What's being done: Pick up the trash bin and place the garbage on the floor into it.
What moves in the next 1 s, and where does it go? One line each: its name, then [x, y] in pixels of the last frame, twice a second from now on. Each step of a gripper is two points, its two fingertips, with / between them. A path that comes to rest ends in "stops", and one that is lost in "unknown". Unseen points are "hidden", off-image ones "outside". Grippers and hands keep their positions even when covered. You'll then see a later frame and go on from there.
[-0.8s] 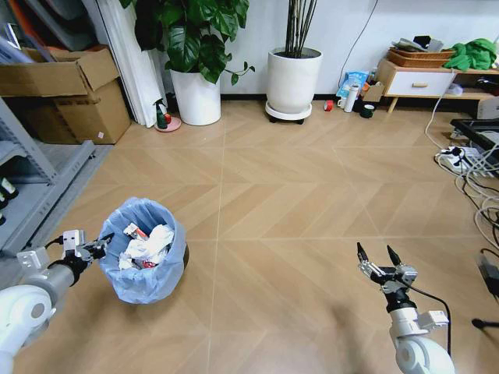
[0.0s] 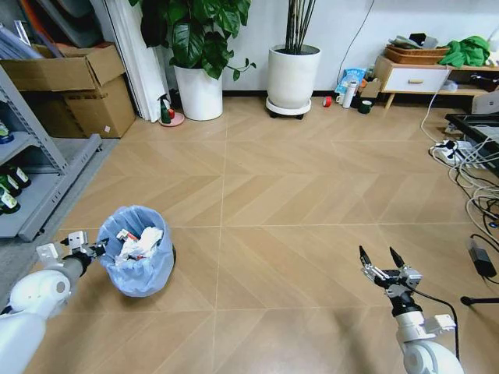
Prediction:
robot's left gripper: [105, 240]/[105, 240] [105, 248]/[105, 248] [90, 236]/[106, 232]

